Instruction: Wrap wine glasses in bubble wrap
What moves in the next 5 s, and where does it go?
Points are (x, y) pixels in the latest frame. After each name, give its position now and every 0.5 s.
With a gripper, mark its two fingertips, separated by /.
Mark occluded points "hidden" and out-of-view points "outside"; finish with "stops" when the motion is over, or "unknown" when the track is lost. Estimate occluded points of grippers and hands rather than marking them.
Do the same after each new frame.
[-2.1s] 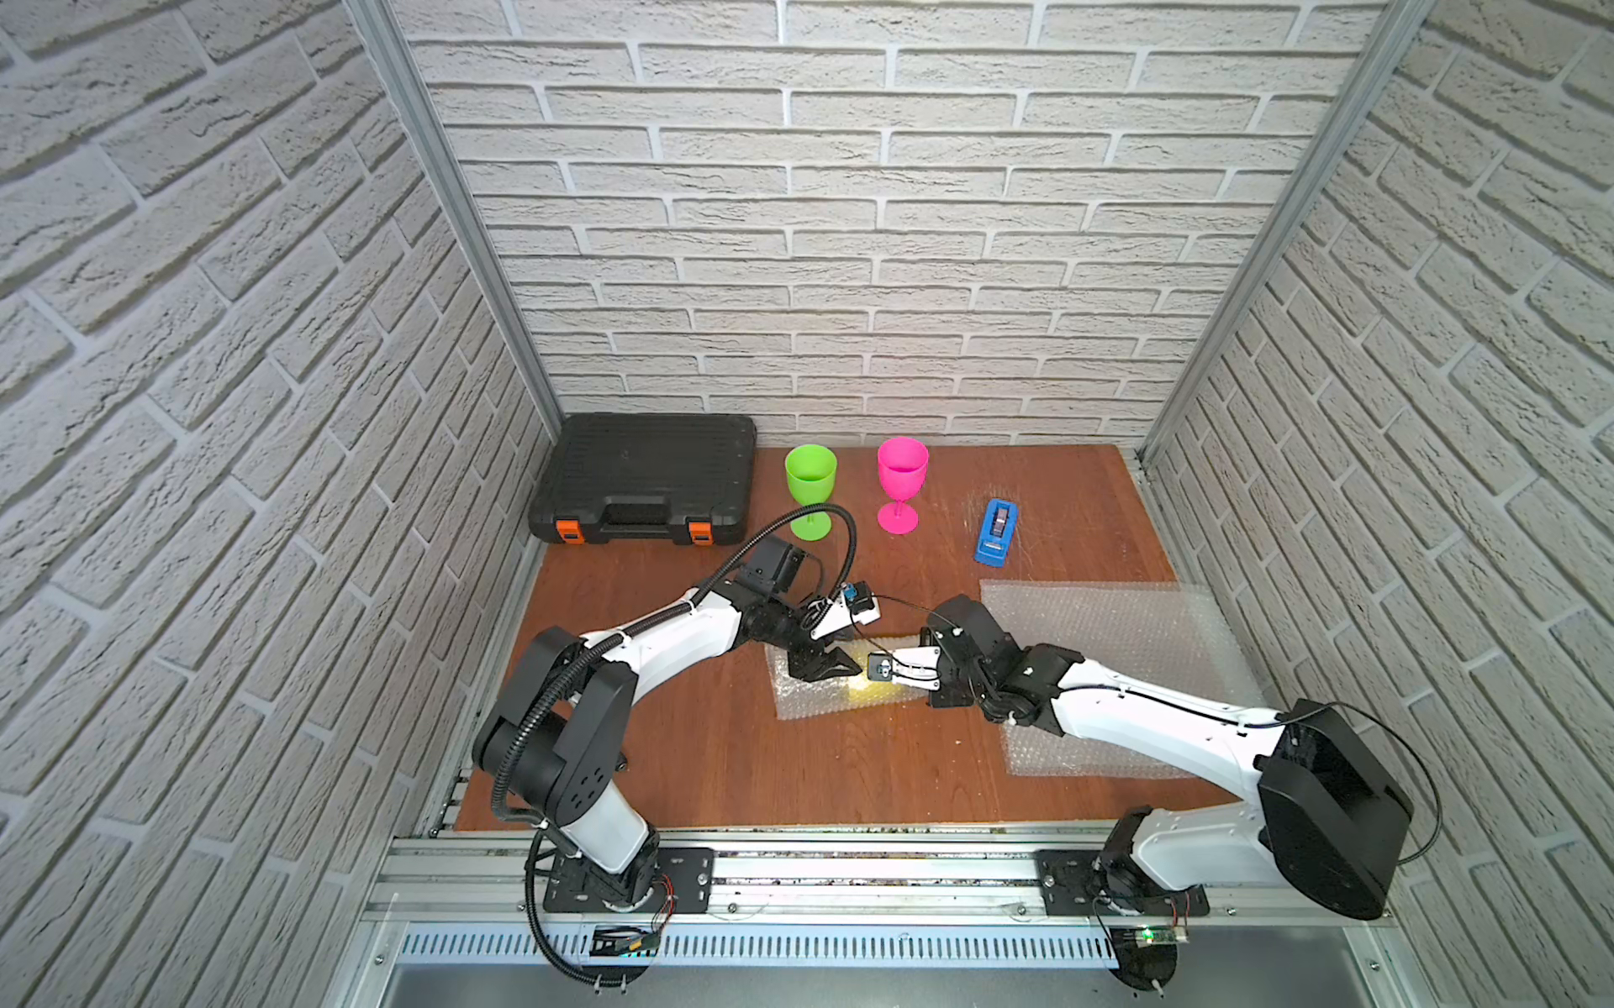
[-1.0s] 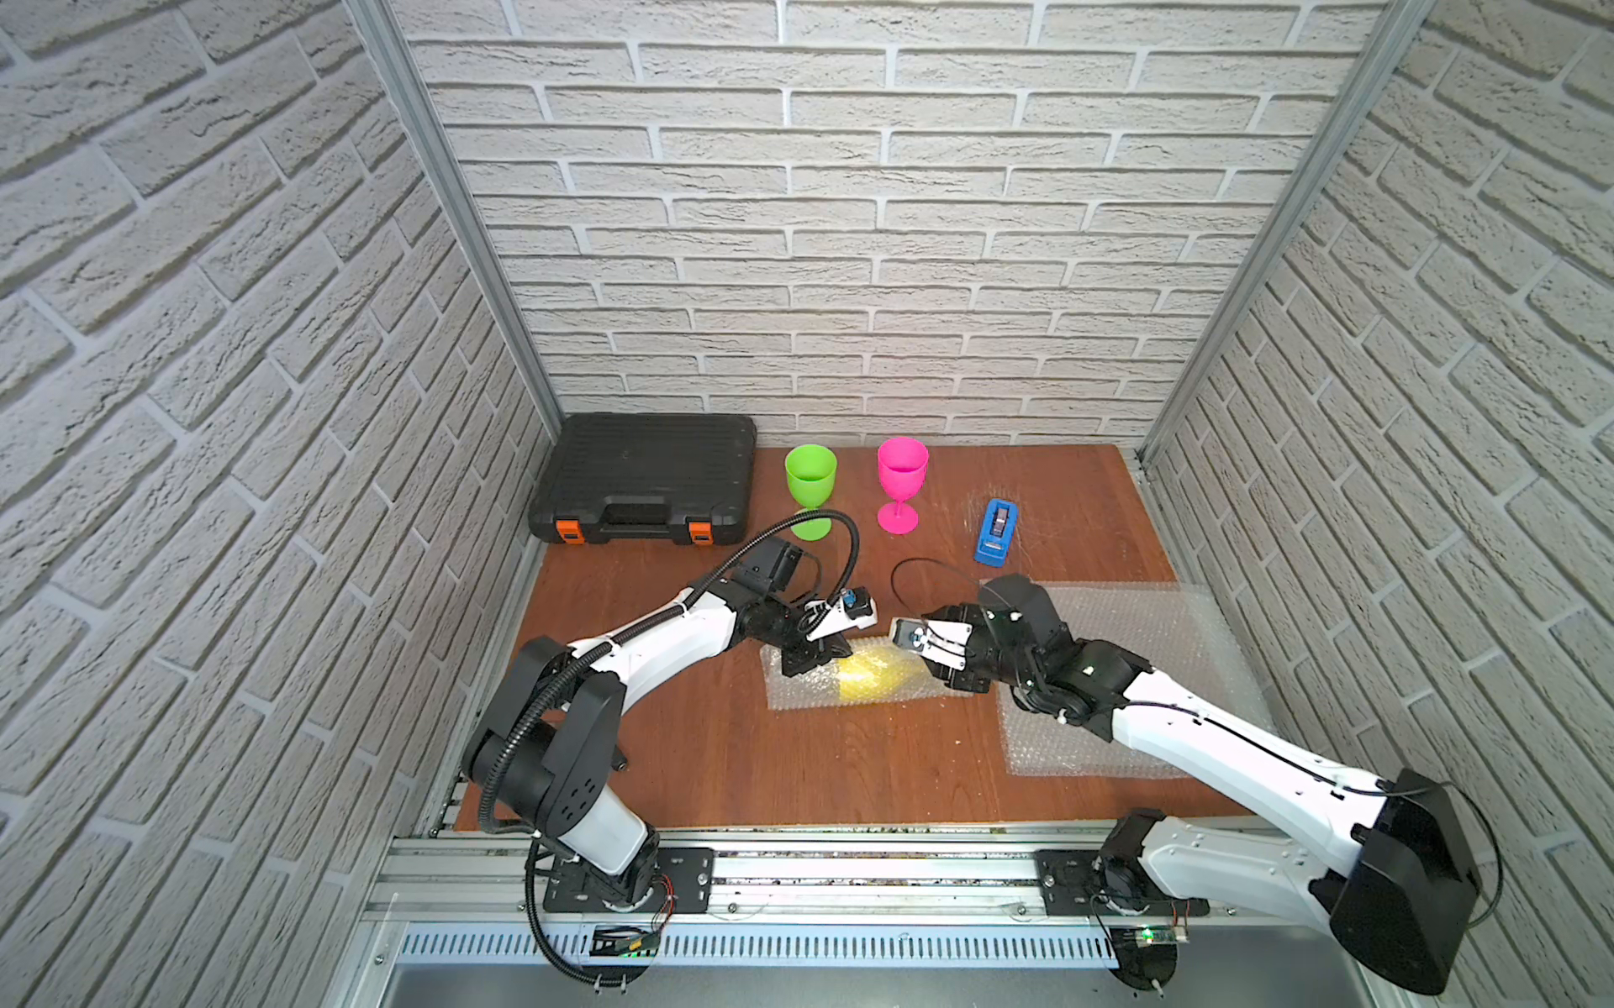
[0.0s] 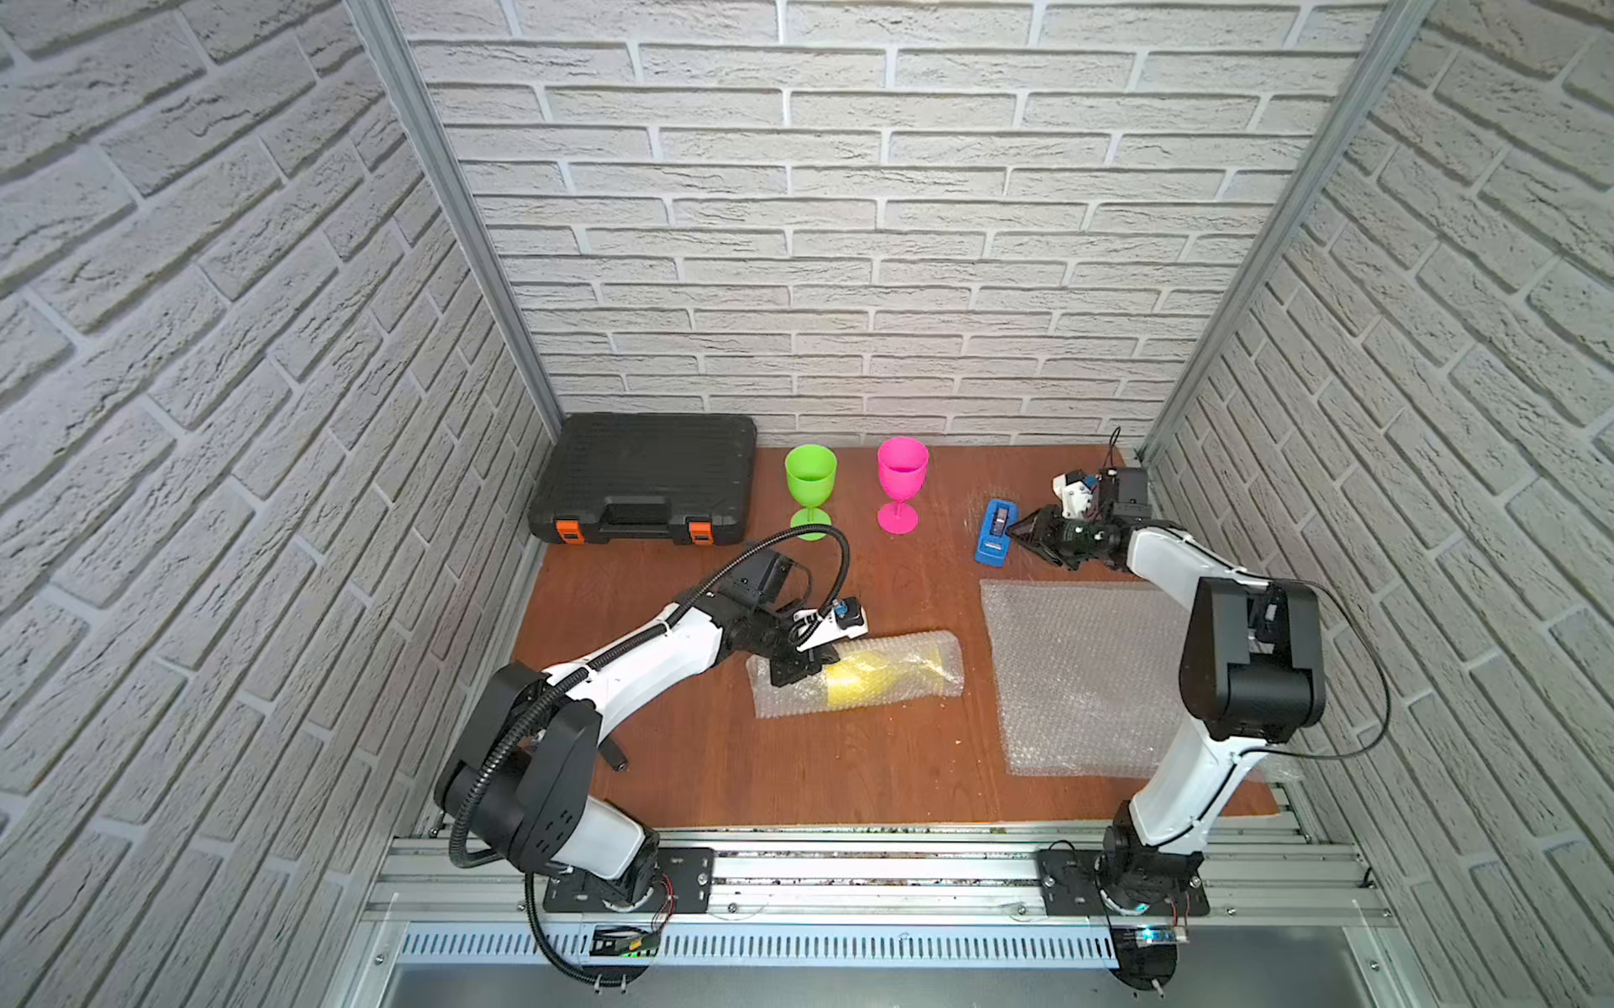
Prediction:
flat bubble wrap sheet: (1127, 680) (1127, 680) (1127, 680) (1128, 679) (1134, 671) (1139, 653) (1136, 644) (1132, 635) (1132, 621) (1136, 598) (1141, 576)
robot's right gripper: (1006, 530)/(1015, 538) (997, 537)/(1003, 544) (998, 540)/(1006, 548) (985, 608)/(998, 618) (993, 625)/(1008, 635) (1011, 557)/(1023, 566) (1007, 536)/(1018, 546) (1074, 617)/(1107, 647) (1089, 619)/(1130, 660) (1078, 559)/(1109, 590) (1119, 532)/(1151, 565)

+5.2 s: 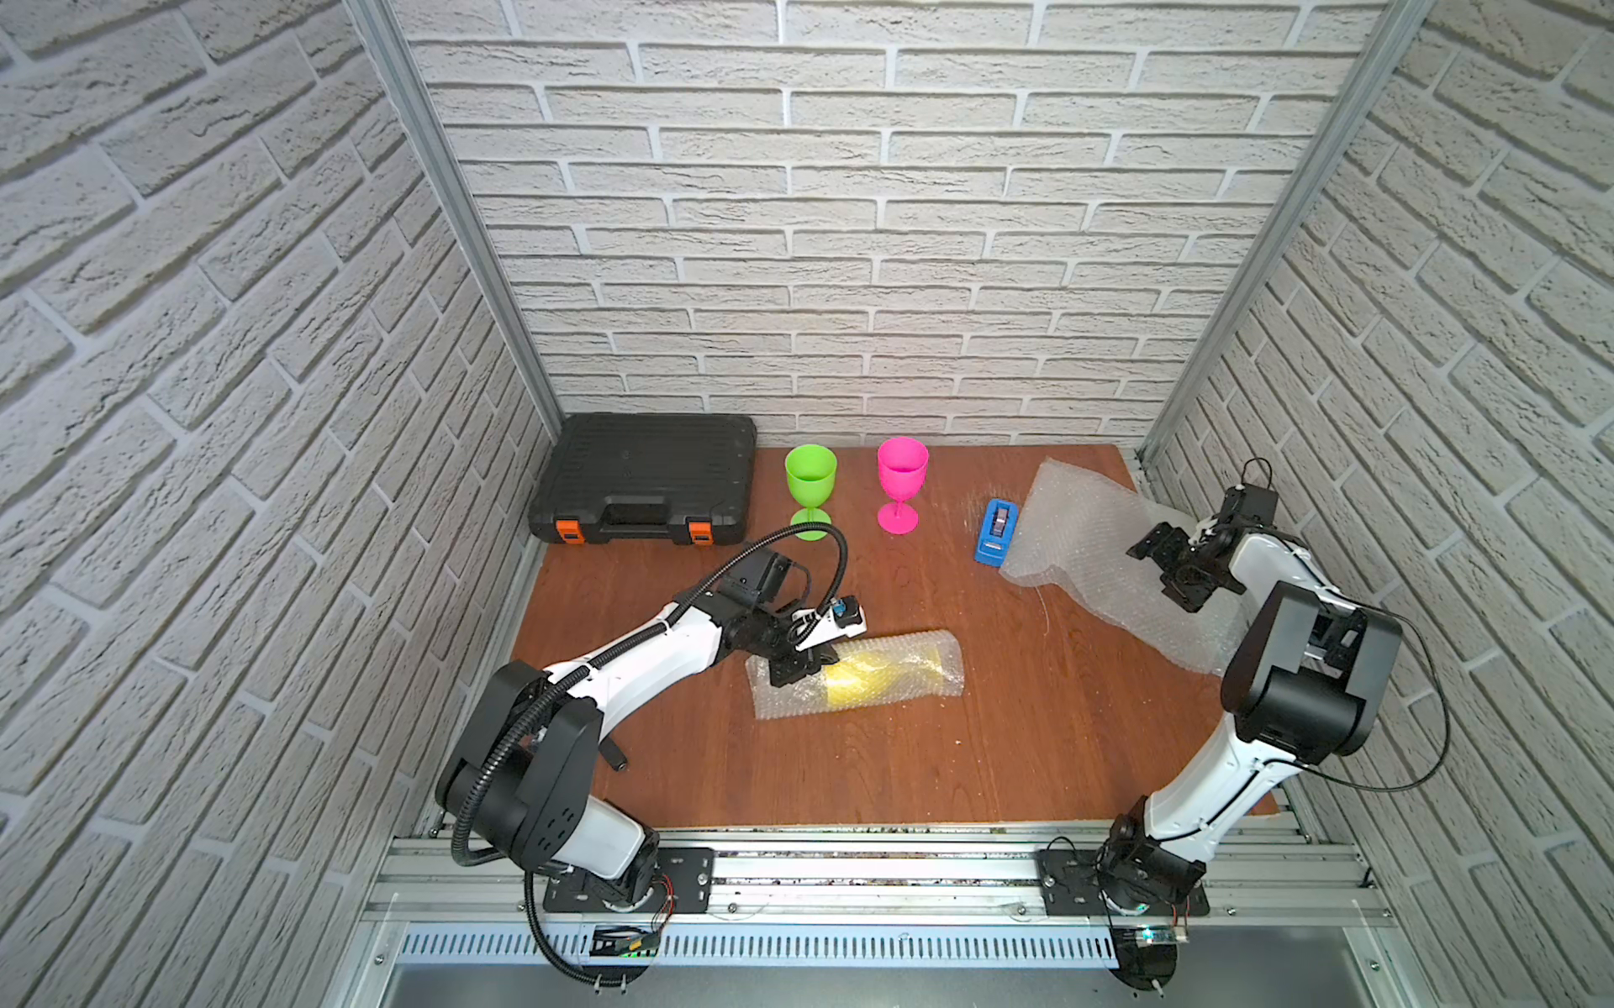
flat bubble wrap sheet: (1142, 567) (1135, 598) (1127, 622) (1145, 627) (1142, 635) (1149, 629) (1158, 618) (1165, 604) stops
robot's right gripper: (1132, 552)/(1164, 588) (1151, 612)/(1181, 653) (1087, 648)/(1115, 690) (979, 601)/(1013, 620) (996, 569)/(1030, 588) (1040, 510)/(1067, 531) (992, 565)/(1021, 590) (1017, 524)/(1037, 547) (1000, 532)/(1010, 546) (995, 535)/(1000, 542) (993, 535)/(995, 537)

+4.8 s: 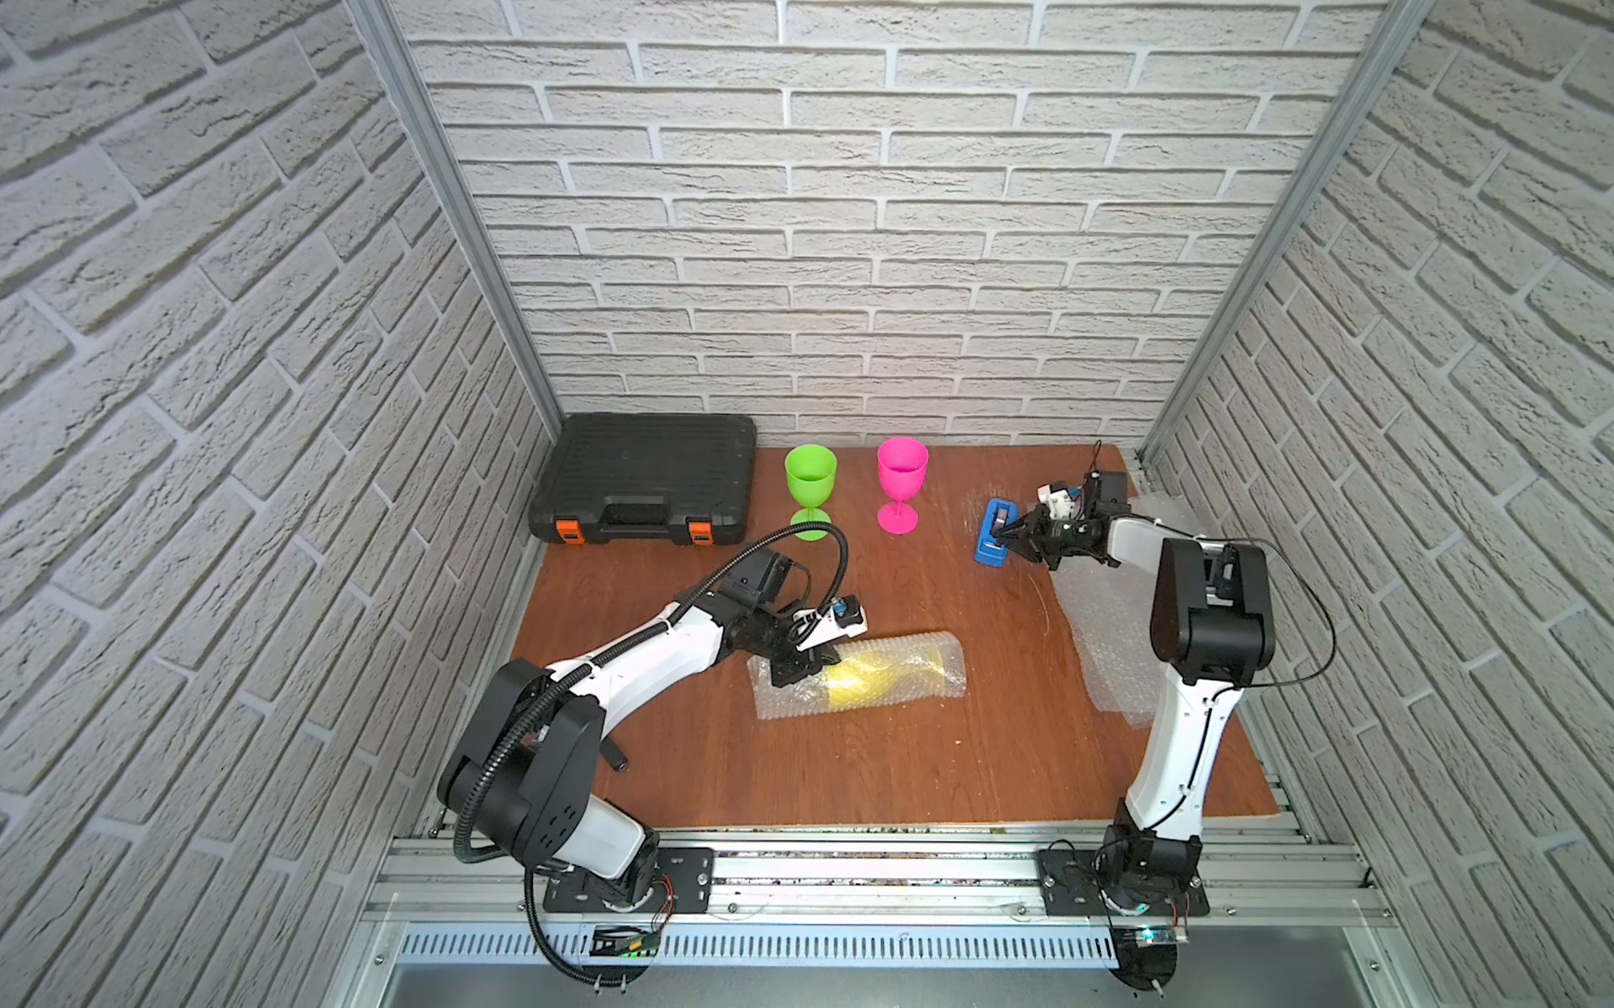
robot's right gripper: (994, 534)/(997, 539) (994, 536)/(994, 536) (995, 537)/(995, 537) (987, 582)/(987, 582) (981, 617)/(981, 617) (985, 556)/(996, 571) (980, 560)/(992, 576) (985, 566)/(985, 567) (987, 551)/(987, 551) (971, 603)/(971, 604) (966, 626)/(976, 640)

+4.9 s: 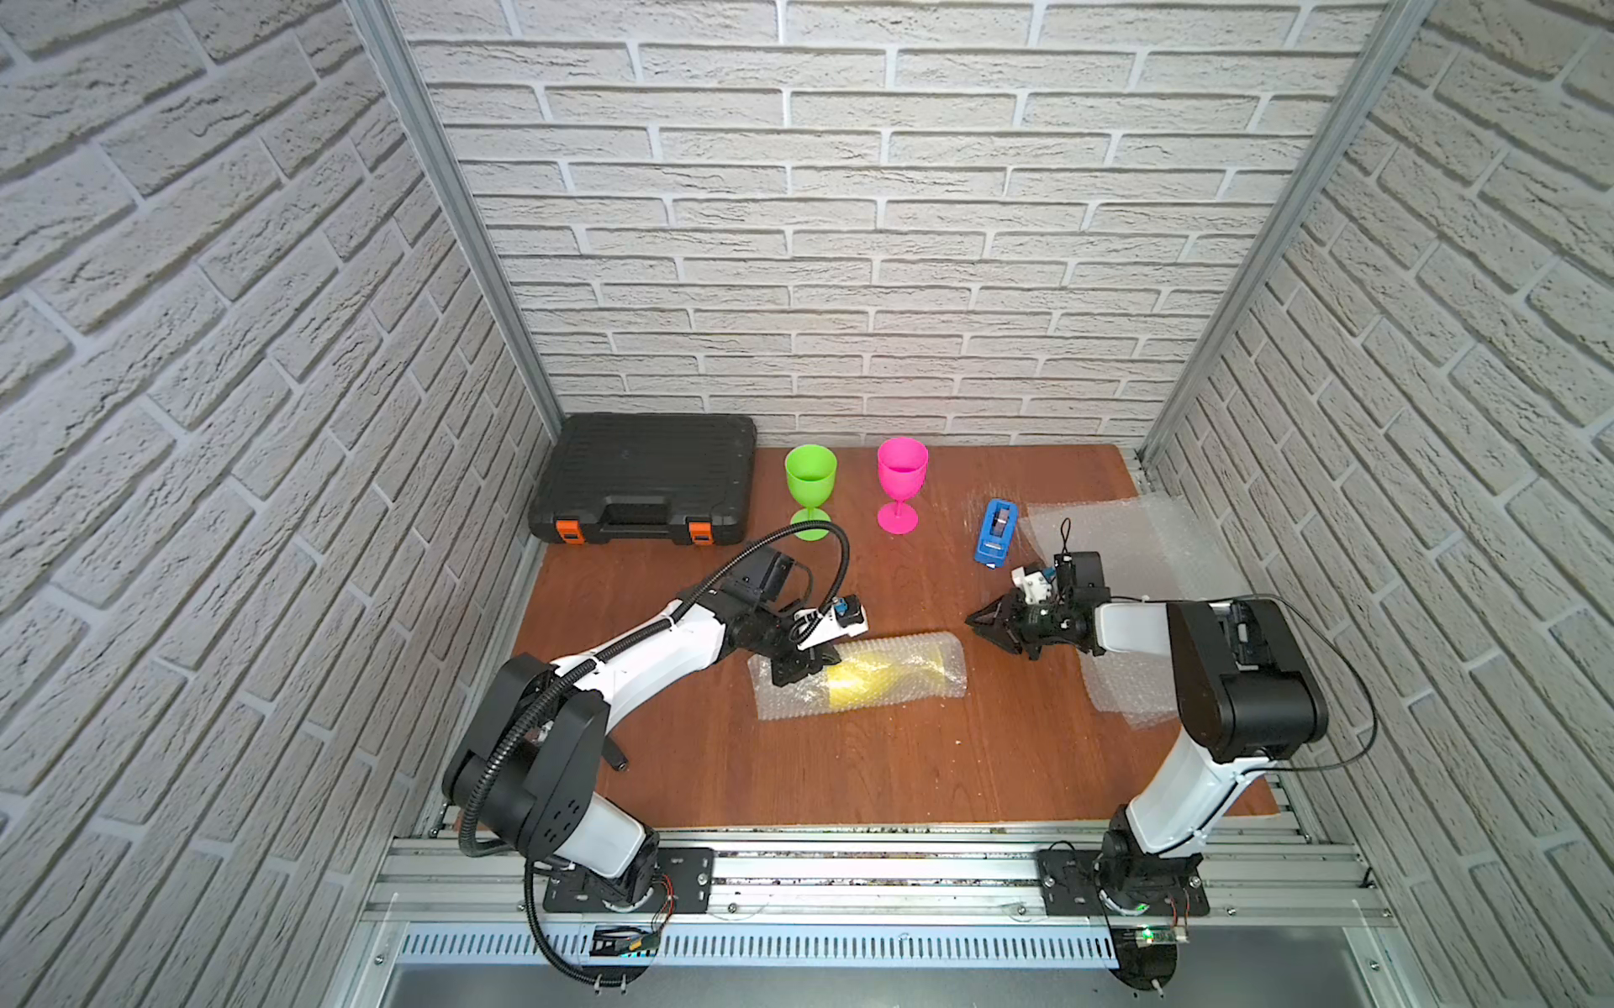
robot's right gripper: (967, 621)/(973, 629) (990, 593)/(1004, 609) (988, 553)/(996, 565) (984, 551)/(986, 555) (986, 557)/(986, 557) (992, 574)/(993, 575) (999, 553)/(999, 553) (953, 609)/(954, 609) (872, 656)/(872, 656) (864, 631)/(864, 631) (865, 633)/(865, 633)

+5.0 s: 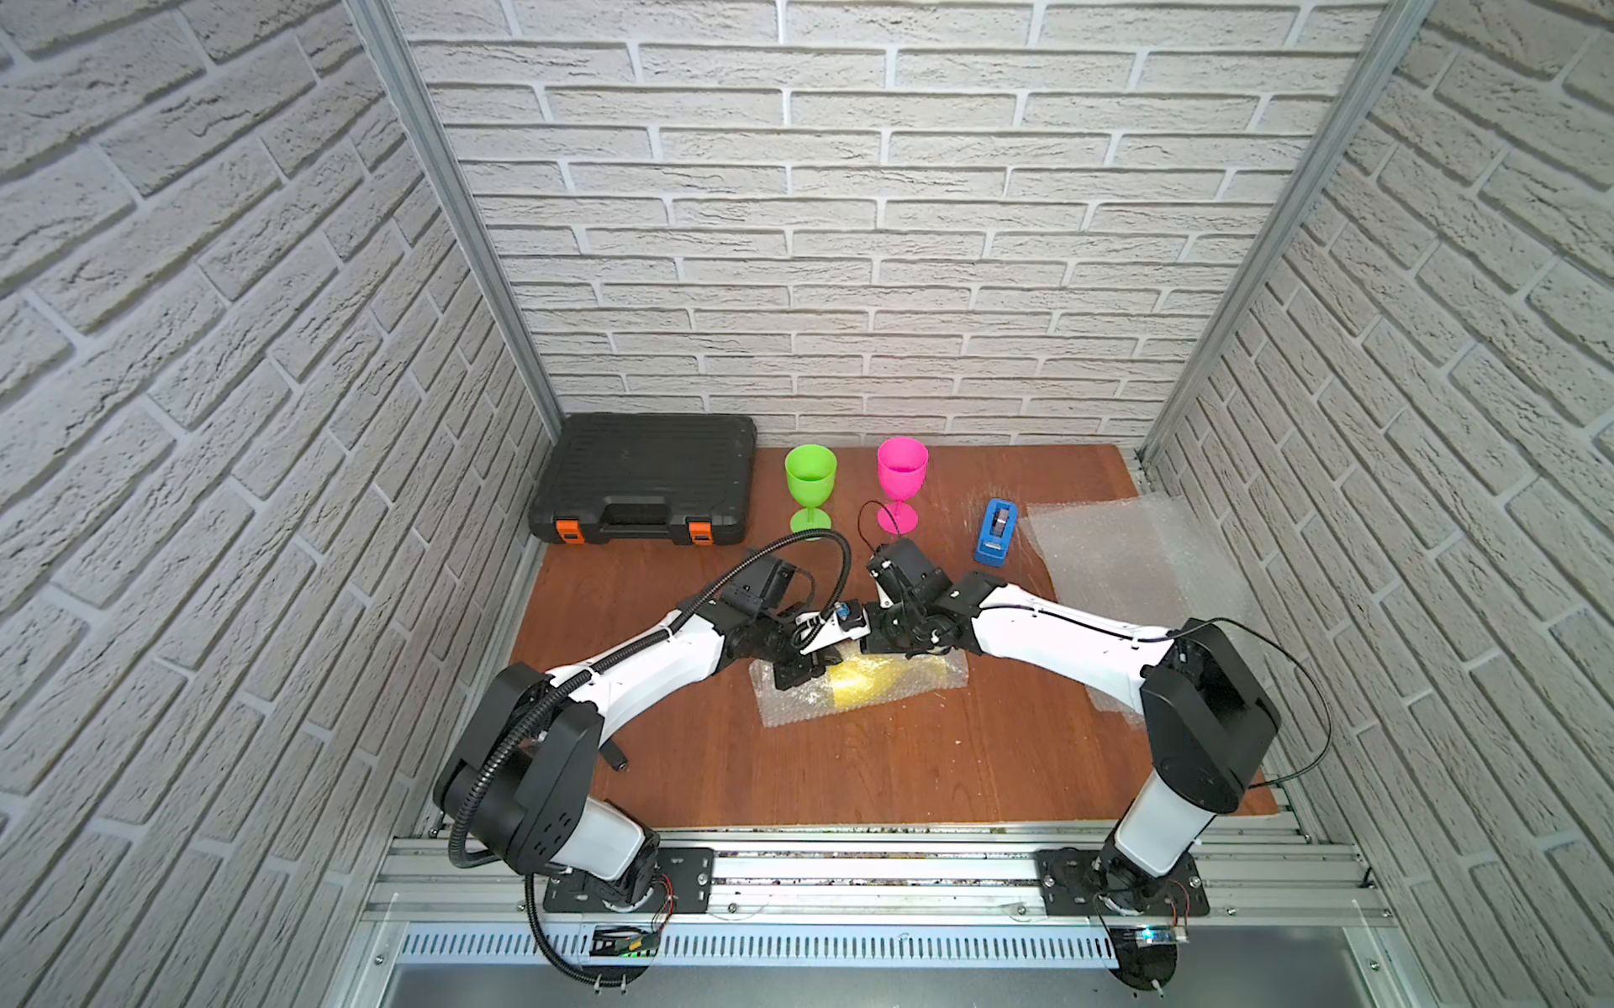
yellow wine glass: (878, 675) (880, 675) (881, 679) (882, 682) (883, 683) (883, 685) stops
robot's right gripper: (865, 636)/(865, 636) (859, 638)/(859, 638) (886, 647)/(901, 646) (892, 642)/(901, 642) (889, 706)/(889, 706) (891, 672)/(908, 655) (889, 673)/(890, 636) (898, 688)/(895, 652) (903, 699)/(900, 666) (909, 706)/(906, 673) (902, 712)/(900, 691)

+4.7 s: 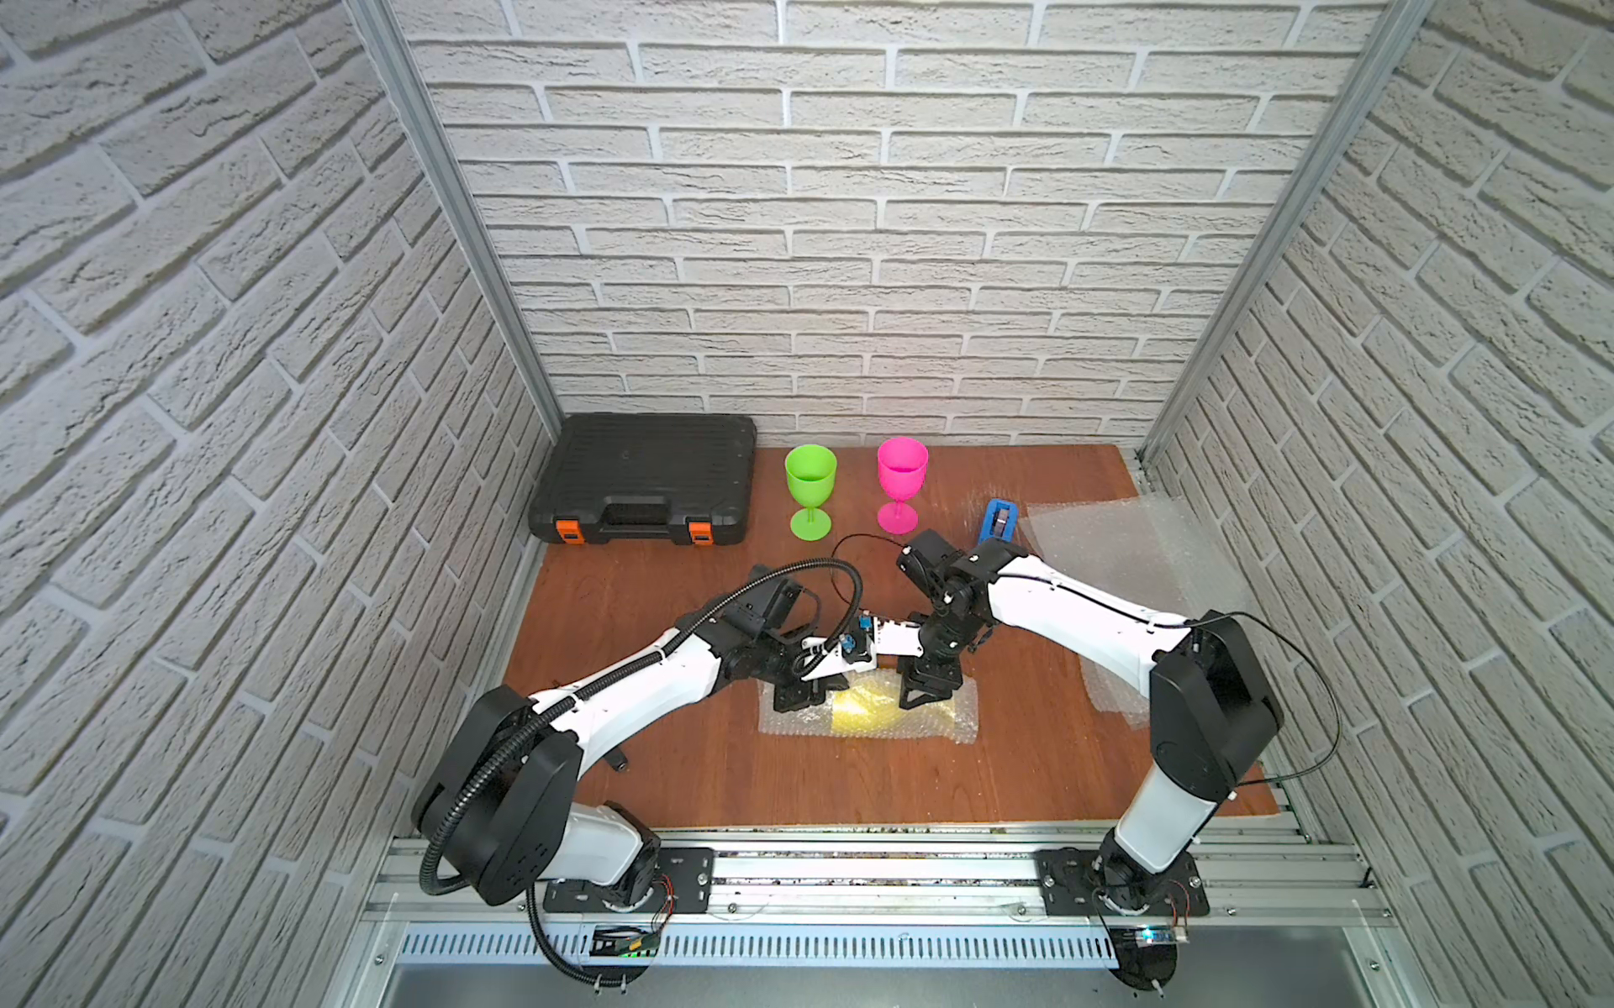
yellow wine glass: (885, 708) (880, 690) (875, 671) (873, 661) (871, 662) (852, 665) (810, 683) (820, 681) (832, 677) stops
rolled bubble wrap: (868, 706) (857, 680) (846, 655) (838, 641) (835, 643) (829, 650) (808, 668) (820, 665) (833, 663) stops
robot's left gripper: (845, 685)/(845, 685) (843, 678)/(843, 679) (798, 594)/(816, 651) (738, 587)/(782, 652) (752, 604)/(781, 649) (776, 620)/(777, 621) (805, 637)/(805, 638) (816, 645)/(816, 646) (833, 639)/(834, 639) (819, 628)/(834, 650) (841, 593)/(860, 620)
robot's right gripper: (905, 709)/(902, 678) (900, 702)/(900, 701) (902, 671)/(902, 670) (896, 656)/(896, 655) (899, 659)/(899, 658) (876, 662)/(876, 660) (826, 693)/(826, 692) (842, 686)/(842, 685) (845, 669)/(845, 669) stops

